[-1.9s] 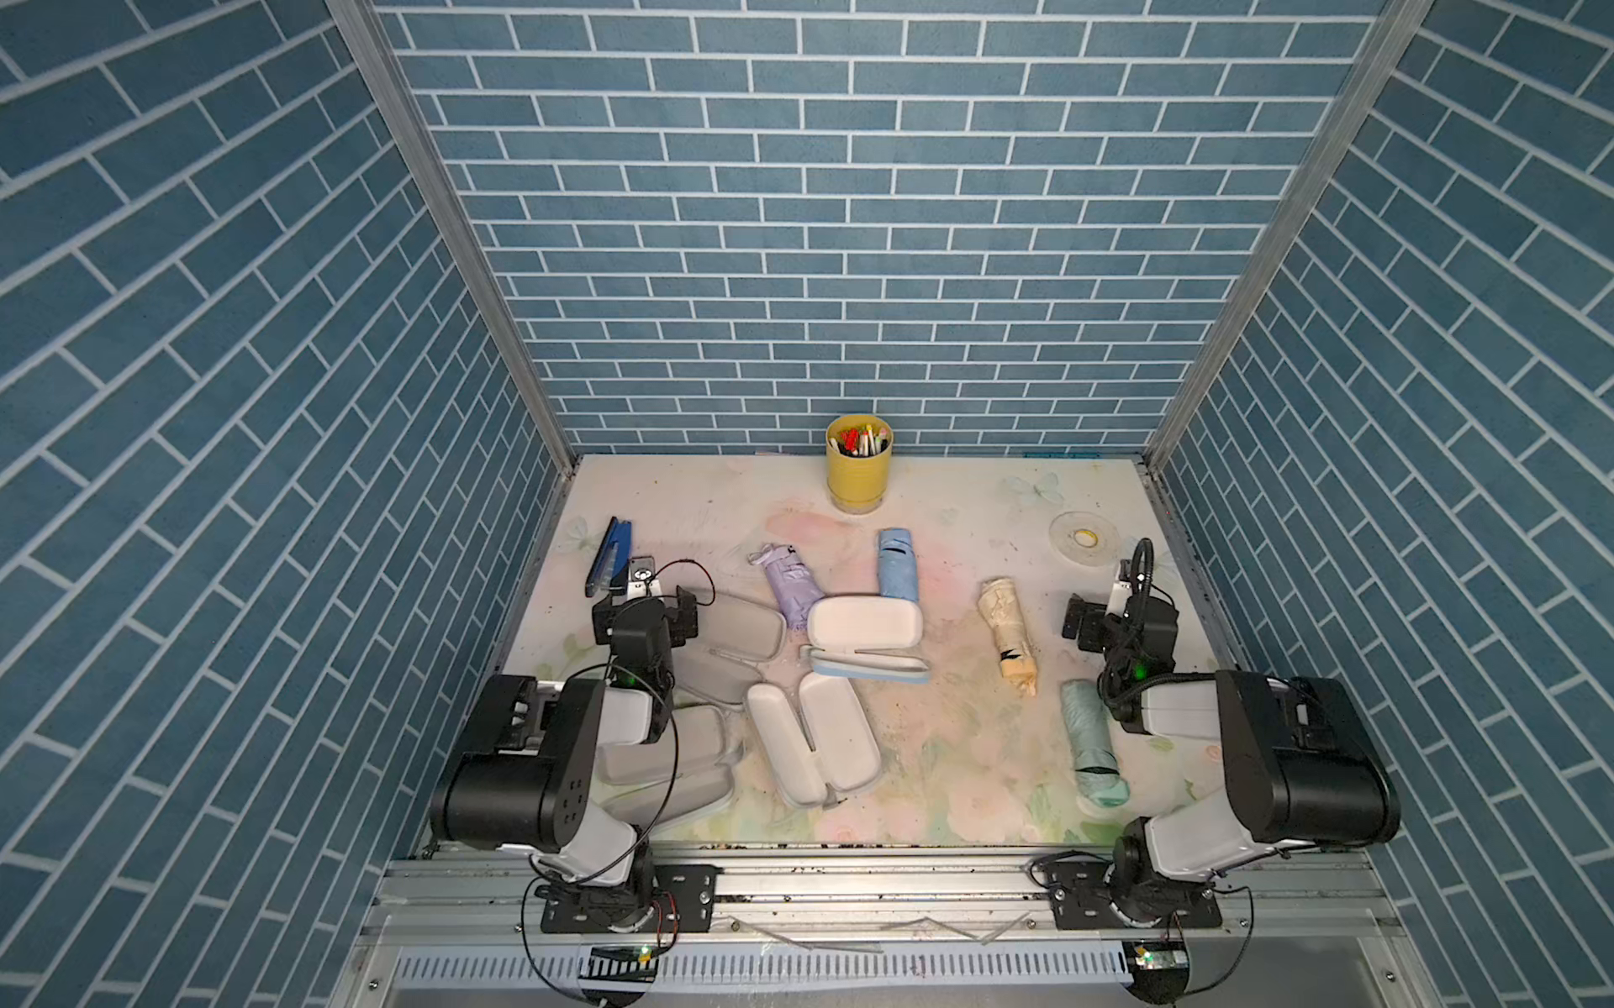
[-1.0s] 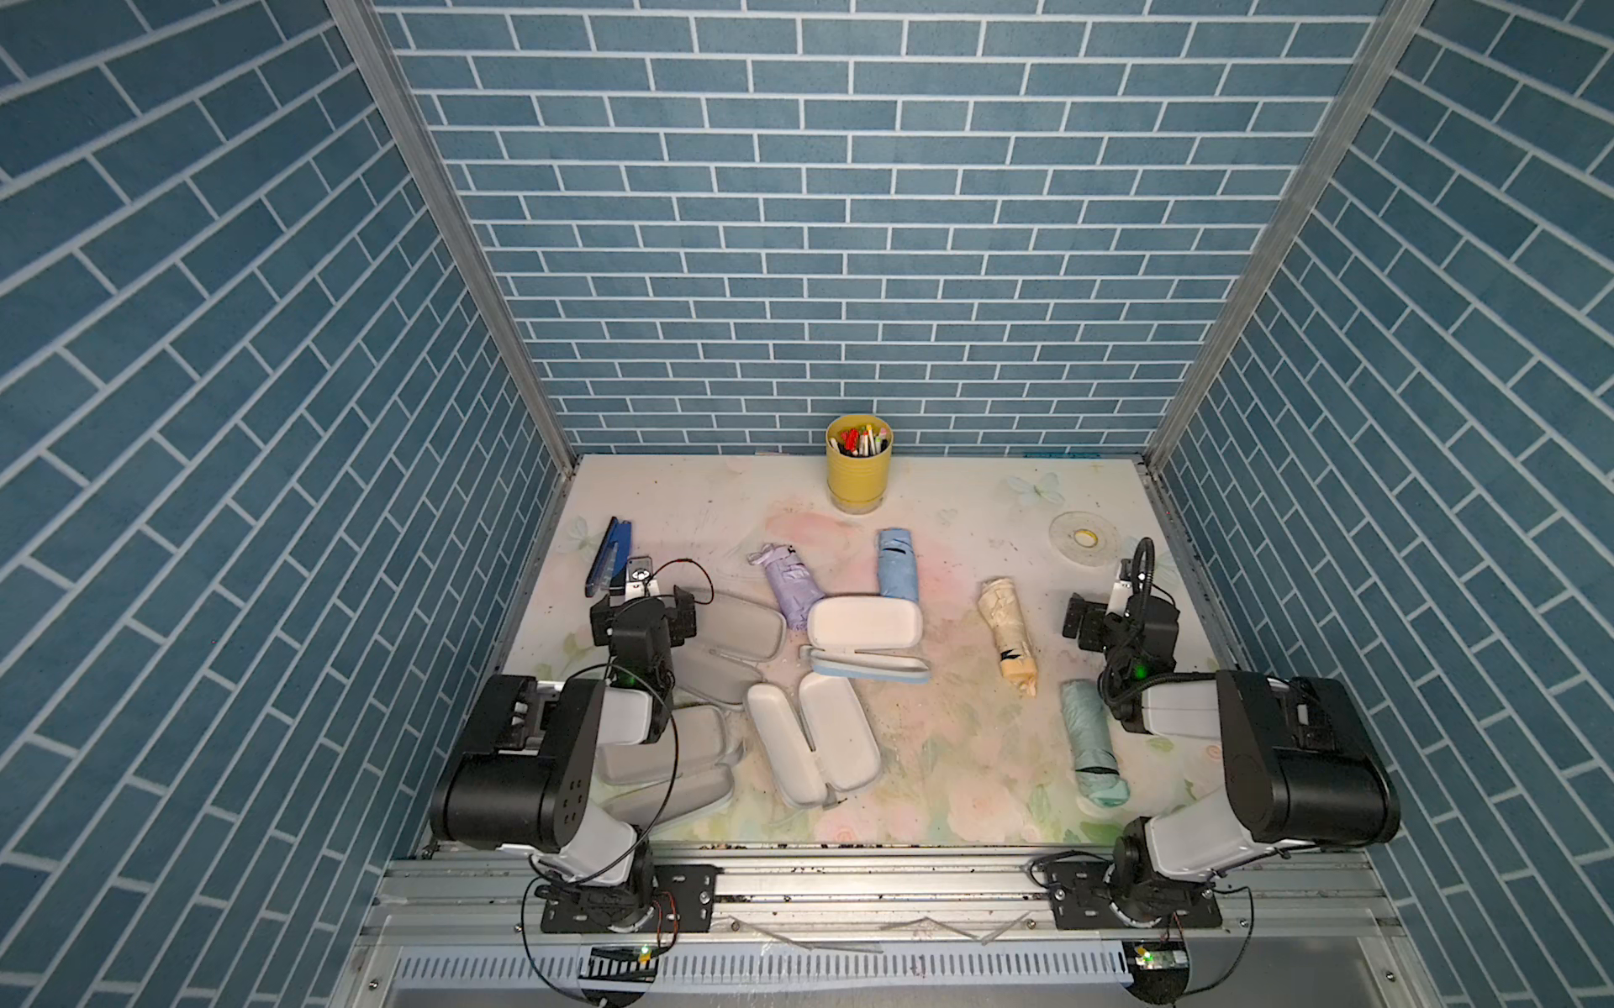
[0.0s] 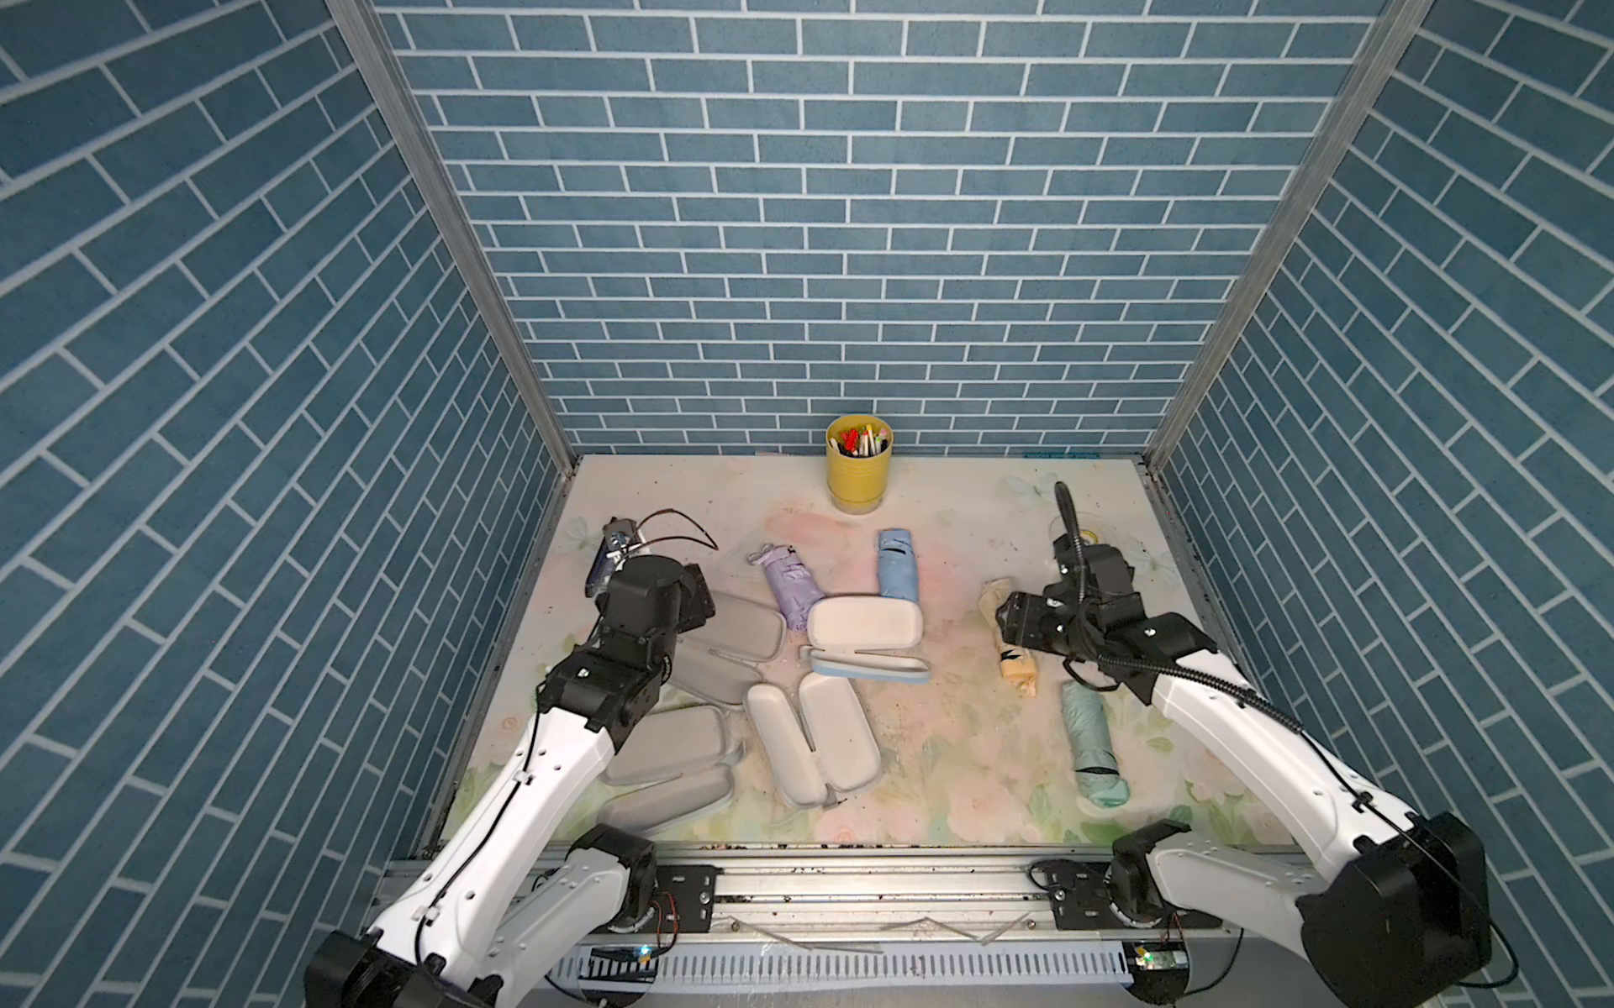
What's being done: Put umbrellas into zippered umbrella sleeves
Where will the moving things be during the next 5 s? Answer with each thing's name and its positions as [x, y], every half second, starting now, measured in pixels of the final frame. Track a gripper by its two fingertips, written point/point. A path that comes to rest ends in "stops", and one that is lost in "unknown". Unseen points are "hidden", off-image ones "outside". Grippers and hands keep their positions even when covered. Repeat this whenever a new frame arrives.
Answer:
beige zippered umbrella sleeve: [815, 738] [816, 711] [818, 684] [868, 650] [918, 684] [904, 690] [932, 706] [944, 713] stops
beige folded umbrella: [1009, 633] [1009, 633] [1009, 633] [1009, 633] hidden hidden [1009, 633] [1013, 627] [1019, 620] [990, 669] [978, 704]
light blue sleeve with white lining: [865, 638] [865, 638] [865, 638] [865, 642] [850, 655] [821, 652] [805, 650] stops
grey zippered umbrella sleeve: [716, 645] [716, 645] [716, 645] [716, 645] [716, 645] [690, 645] stops
robot's left gripper: [639, 586]/[694, 569] [718, 680]/[773, 677] [711, 692]/[763, 683] [702, 637]/[761, 630] [815, 646]/[869, 649] [790, 681]/[842, 678] [827, 694]/[876, 693] [850, 703]/[896, 703] [878, 705]/[903, 701] [890, 702]/[901, 698] [897, 701]/[898, 700]
robot's right gripper: [1001, 614]/[1043, 624] [890, 729]/[927, 726] [847, 738]/[848, 738] [929, 639]/[930, 639] [978, 714]/[979, 714] [924, 681]/[925, 681] [985, 690]/[1021, 694] [994, 625]/[1038, 623] [1005, 604]/[1024, 604] [950, 635]/[971, 634] [966, 684]/[988, 682]

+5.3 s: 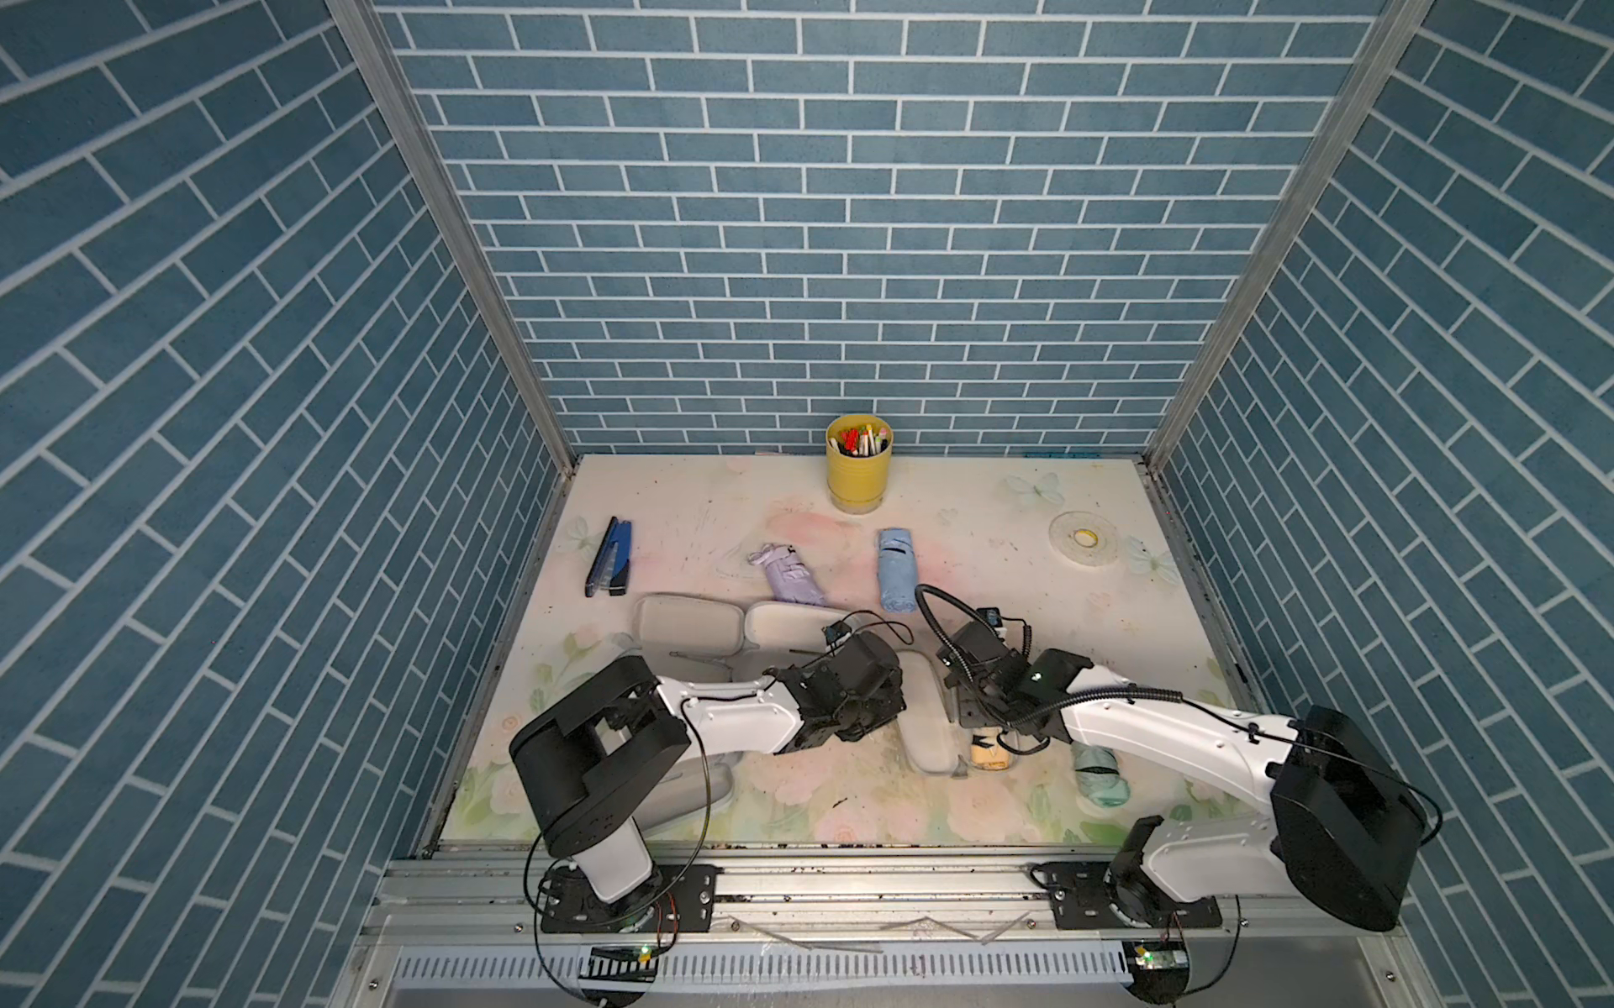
robot's left gripper: [896, 700]/[897, 699] [894, 703]/[899, 701] [901, 705]/[924, 695] [910, 707]/[911, 707] [897, 705]/[926, 693] [979, 691]/[1018, 686] [930, 679]/[968, 678] [878, 721]/[907, 715] [928, 722]/[954, 718] stops
robot's right gripper: [972, 697]/[993, 696] [954, 719]/[990, 717] [970, 668]/[1013, 674] [971, 702]/[1000, 703] [976, 668]/[1021, 674] [1004, 665]/[1043, 700] [995, 680]/[1038, 715] [980, 689]/[1016, 727] [976, 686]/[1005, 724] [999, 672]/[1021, 715] [979, 710]/[1006, 736]

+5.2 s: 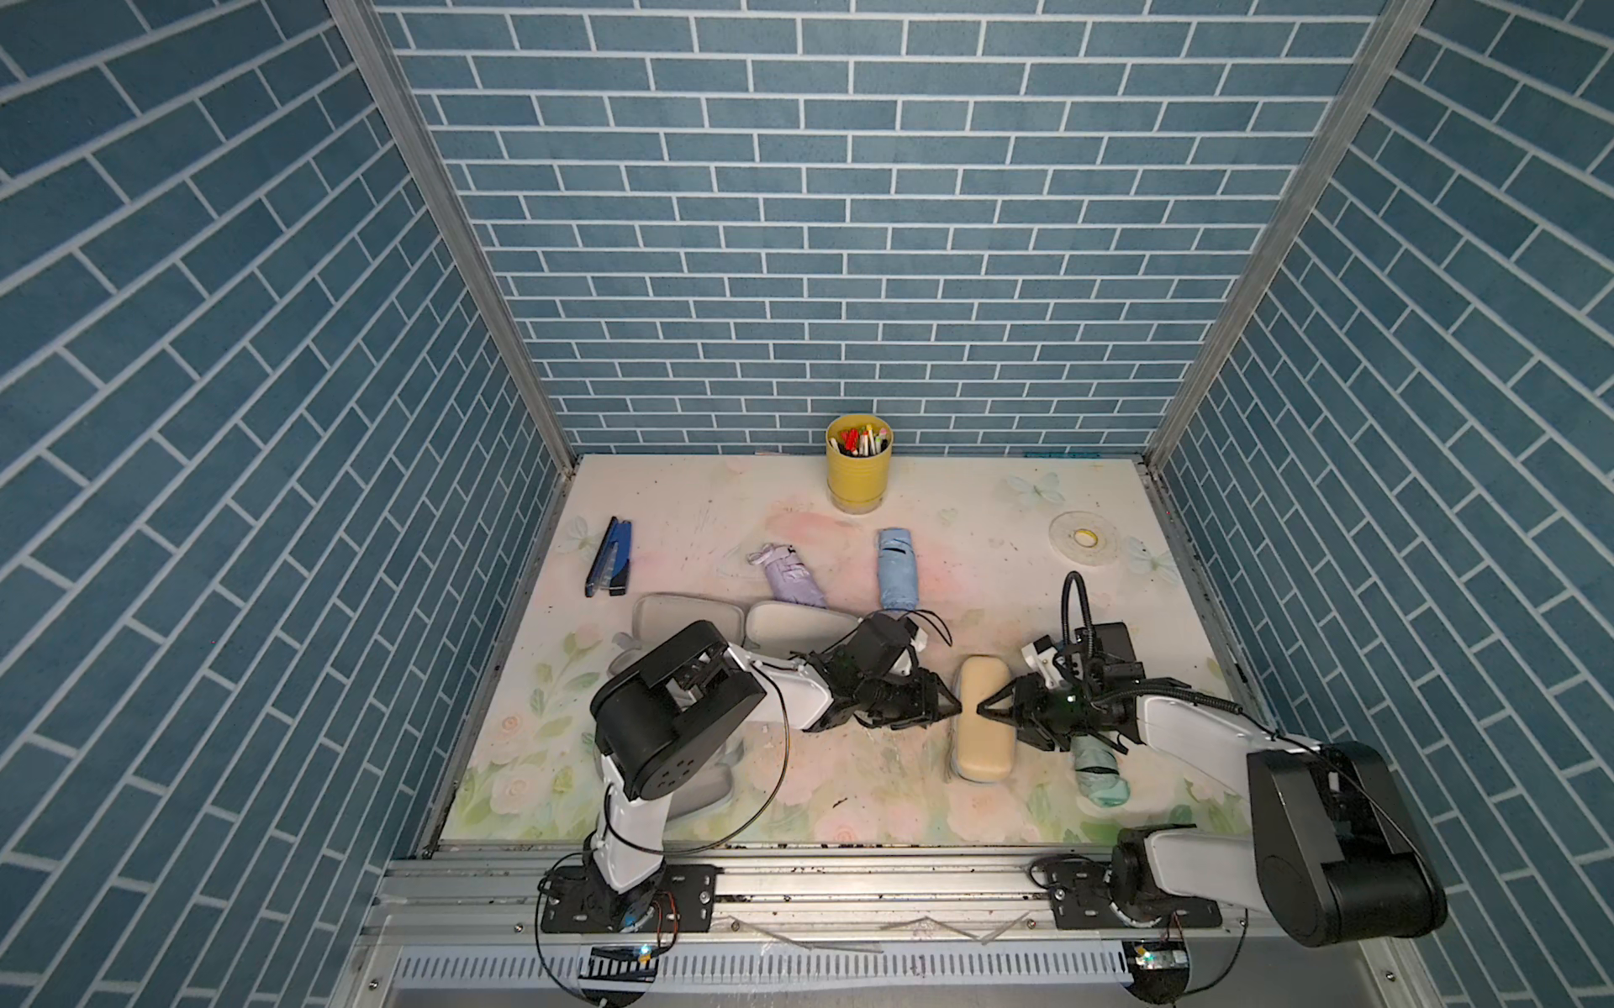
beige zippered umbrella sleeve: [984, 718] [986, 676] [981, 649] [972, 632] [968, 624] [959, 616] [941, 610] [912, 600] [909, 636] [905, 648] [899, 652]
robot's left gripper: [938, 714]/[959, 709] [898, 709]/[929, 690] [932, 674]/[960, 655] [946, 655]/[954, 649] [945, 657]/[952, 650] [936, 643]/[949, 628] [936, 633]/[941, 626] [877, 611]/[892, 619] [881, 650]/[890, 672] [875, 654]/[883, 676] [869, 663]/[875, 685]
robot's right gripper: [979, 712]/[994, 726] [984, 681]/[992, 692] [982, 636]/[988, 649] [968, 618]/[977, 640] [972, 597]/[982, 624] [967, 585]/[970, 596] [951, 580]/[953, 591] [986, 546]/[1006, 561] [930, 609]/[950, 613] [894, 637]/[913, 638] [893, 653]/[905, 653]

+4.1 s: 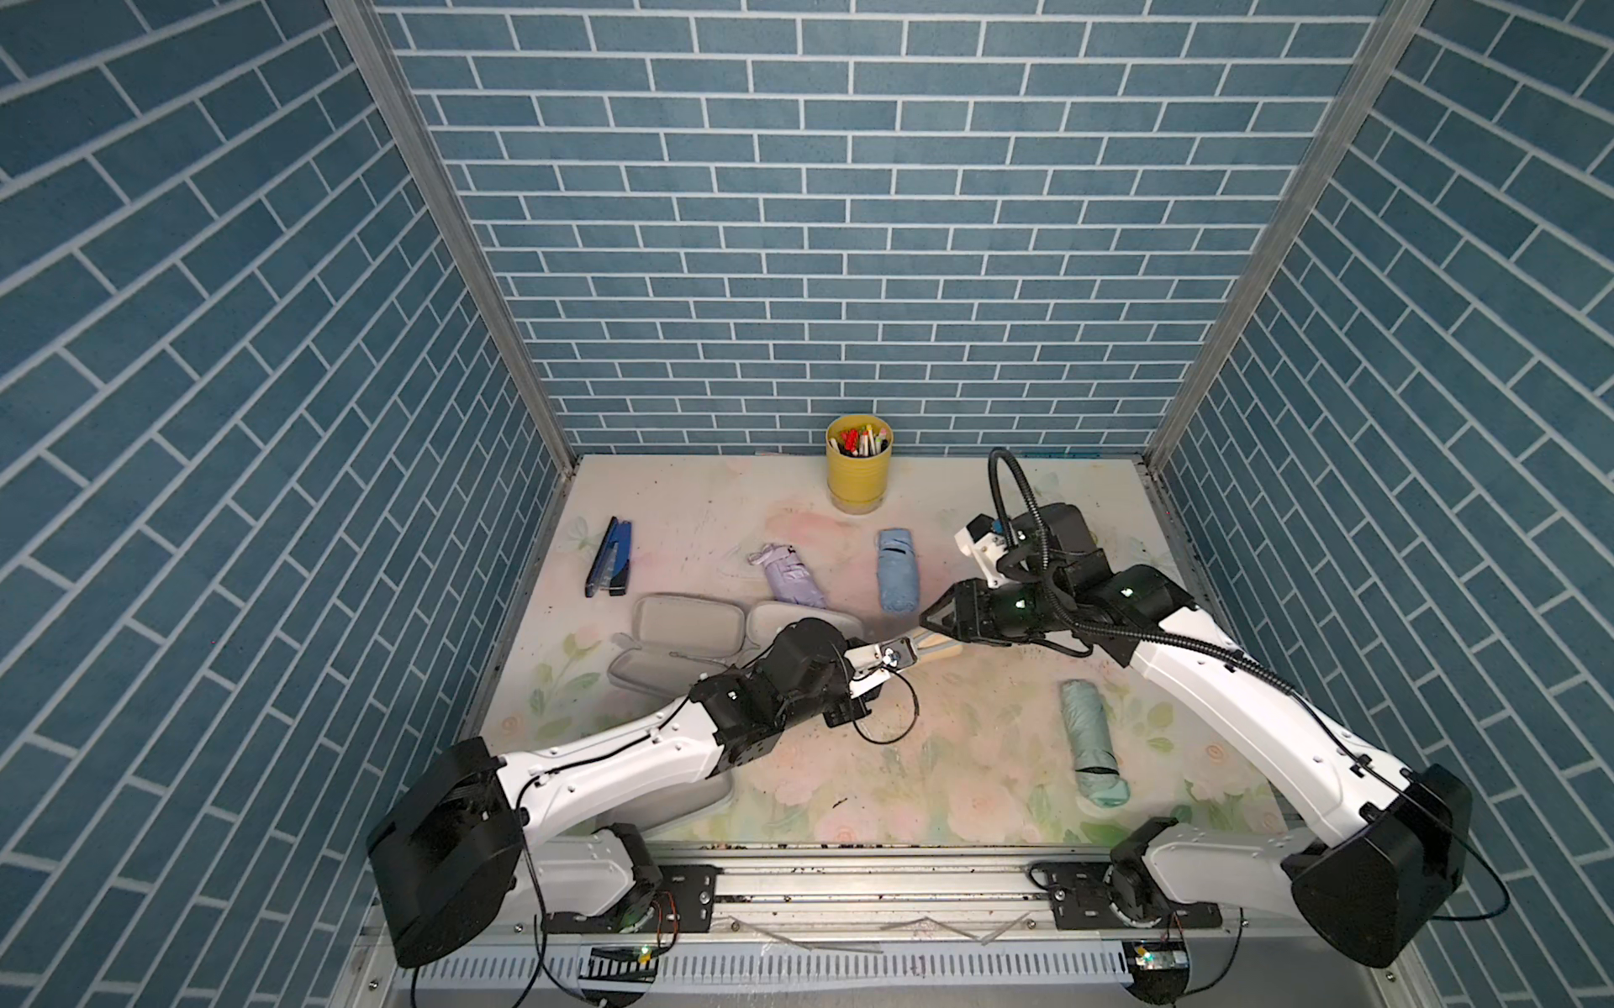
beige zippered umbrella sleeve: [910, 645] [904, 649] [898, 653] [895, 653] [890, 648] [892, 647] [890, 642] [882, 634] [880, 627] [880, 641] [880, 641]
robot's left gripper: [879, 651]/[887, 672] [875, 656]/[883, 678] [867, 665]/[874, 686] [856, 667]/[861, 689] [875, 642]/[879, 664] [870, 645]/[873, 667] [866, 645]/[869, 667] [858, 627]/[863, 650] stops
robot's right gripper: [922, 620]/[943, 623] [894, 643]/[911, 645] [894, 655]/[905, 655] [904, 658]/[909, 657] [903, 647]/[923, 655] [901, 652]/[909, 656] [906, 652]/[907, 652] [945, 635]/[954, 635] [932, 667]/[968, 629] [907, 674]/[931, 621] [899, 665]/[903, 648]

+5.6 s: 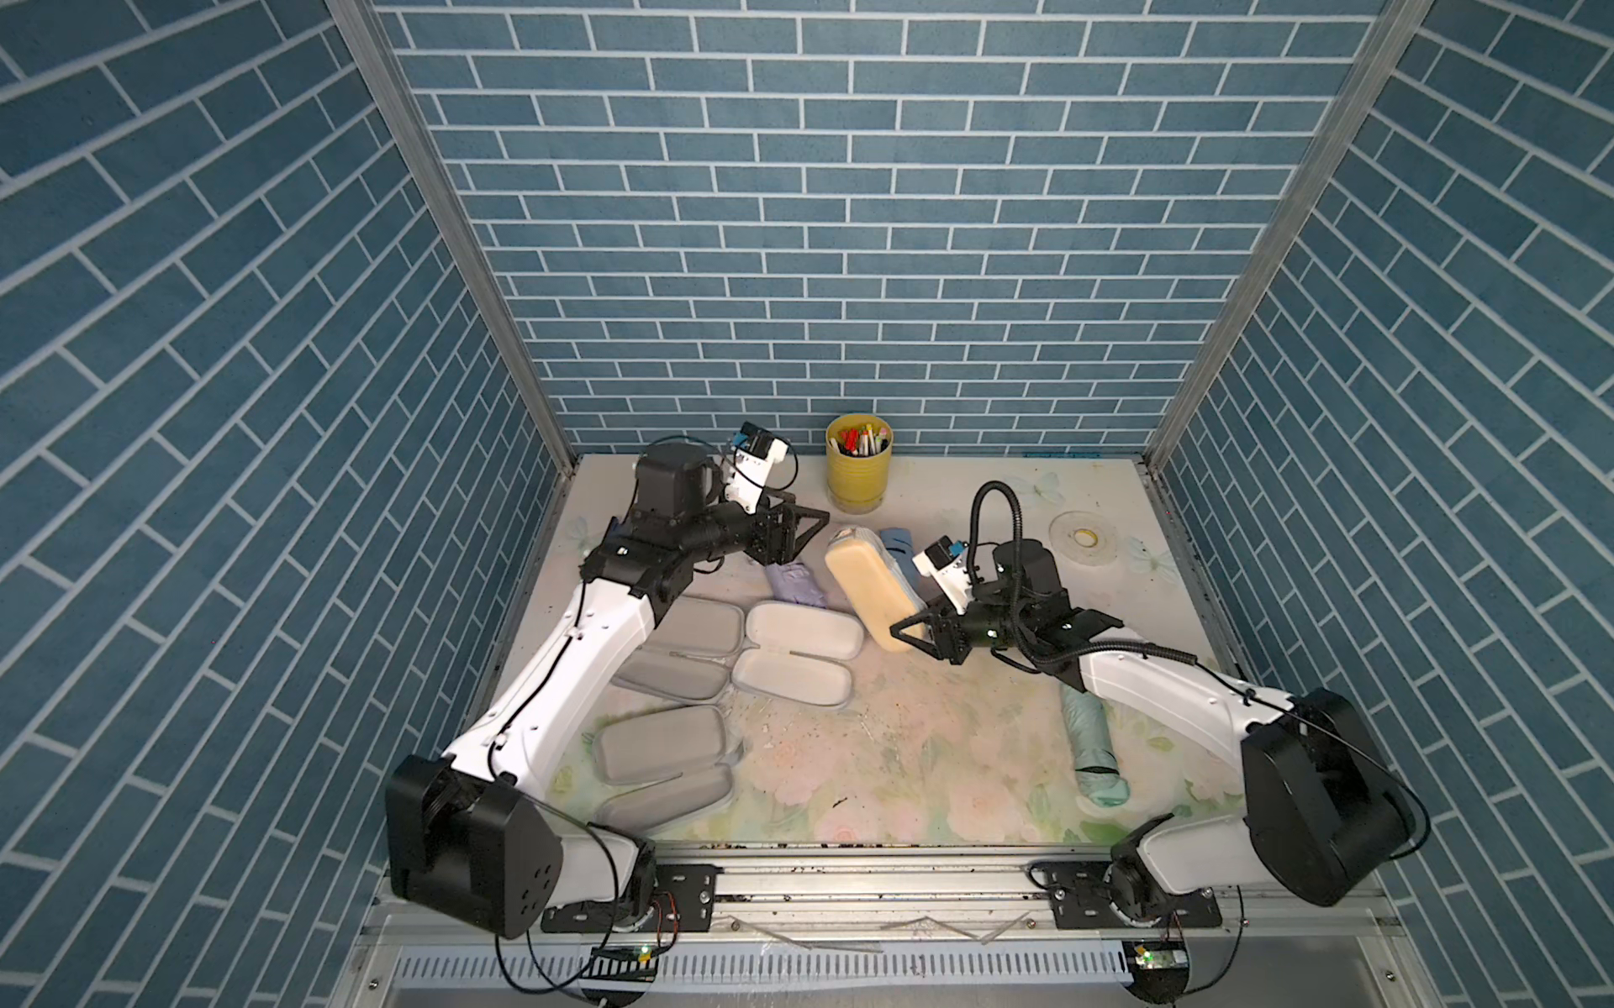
beige zippered umbrella sleeve: [875, 587] [878, 558] [880, 529] [862, 539] [855, 548] [862, 552] [871, 554] [875, 562] stops
robot's left gripper: [798, 501]/[829, 519] [812, 548]/[843, 536] [826, 528]/[850, 519] [863, 520]/[875, 518] [866, 524]/[875, 520] [871, 535]/[881, 535] [887, 523]/[897, 529] [893, 541]/[905, 547] [895, 543]/[909, 548] [896, 542]/[910, 546] [872, 535]/[889, 534]
robot's right gripper: [893, 629]/[902, 620] [878, 589]/[885, 588] [885, 574]/[890, 575] [861, 592]/[866, 594] [873, 604]/[902, 589] [910, 617]/[930, 605] [920, 614]/[934, 599] [903, 612]/[917, 595] [900, 604]/[910, 590] [900, 598]/[900, 597] [878, 643]/[879, 642]

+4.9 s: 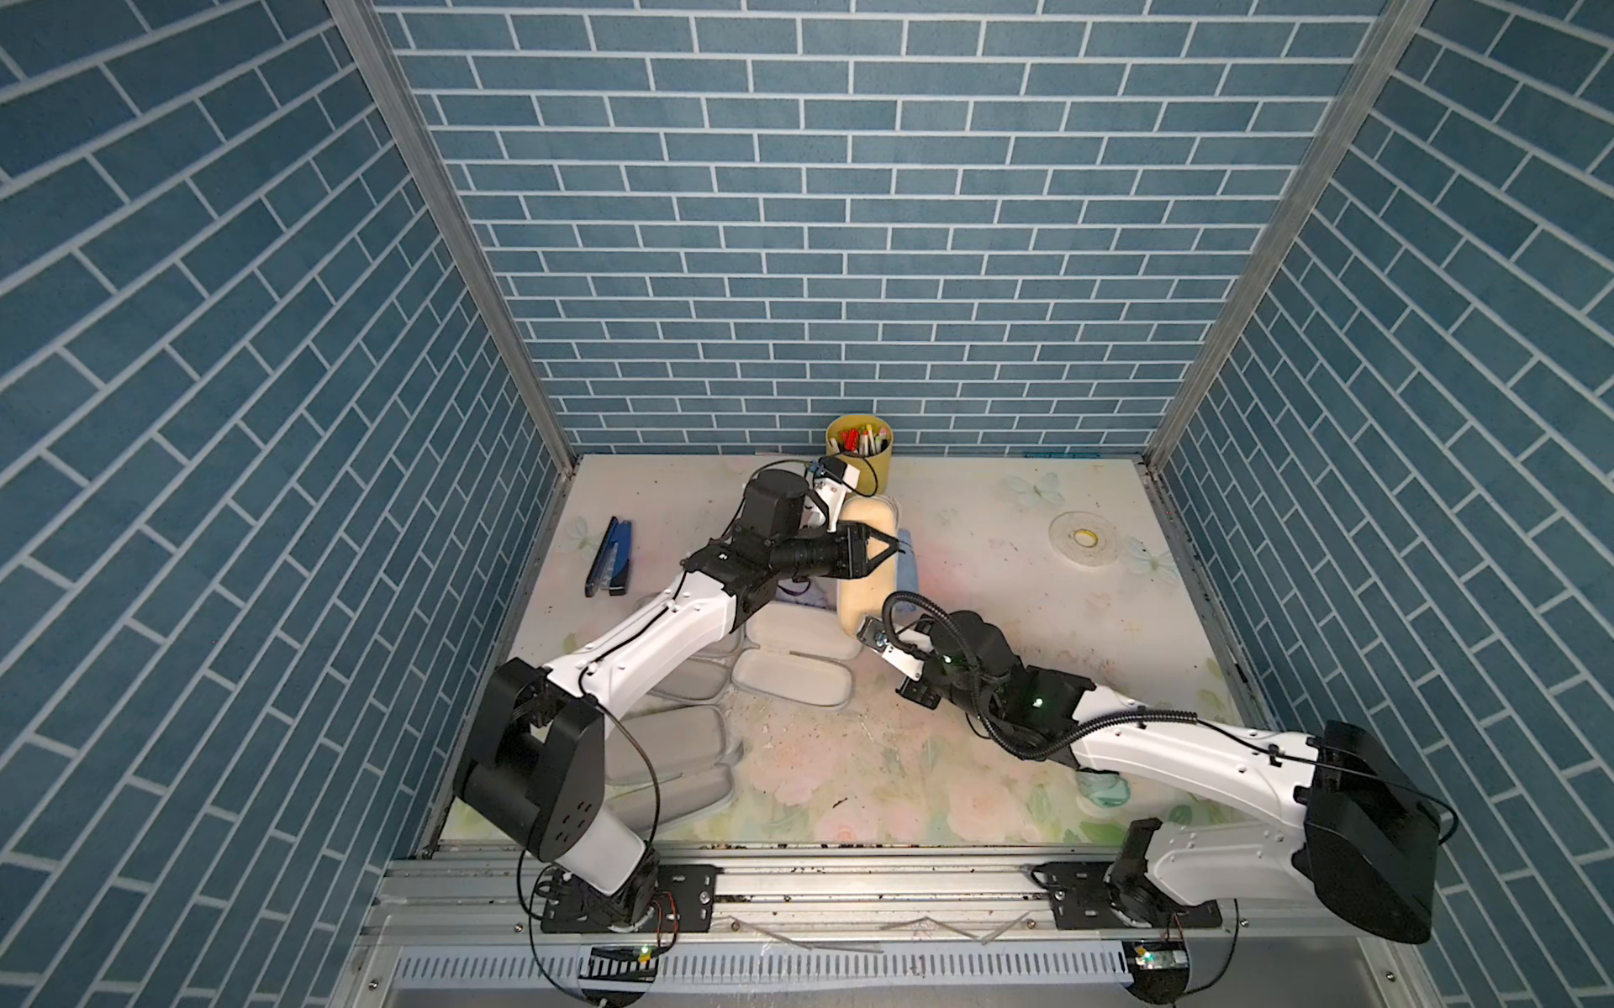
beige zippered umbrella sleeve: [868, 564] [845, 564] [822, 549] [840, 553] [870, 541] [898, 543] [898, 571] [898, 576] [889, 576] [873, 568] [873, 559]
robot's left gripper: [879, 541]/[895, 542] [845, 538]/[861, 531] [808, 527]/[820, 515] [825, 537]/[832, 523] [841, 538]/[855, 509] [789, 562]/[817, 536] [841, 576]/[858, 557] [837, 584]/[860, 567] [858, 565]/[864, 558] [833, 561]/[836, 551] [837, 556]/[841, 546]
robot's right gripper: [886, 638]/[887, 637] [864, 640]/[865, 640] [838, 617]/[872, 600] [877, 563]/[896, 580] [891, 539]/[894, 547] [932, 537]/[935, 548] [935, 556]/[939, 566] [935, 557]/[939, 567] [924, 555]/[931, 574] [961, 586]/[980, 593] [930, 618]/[952, 600]

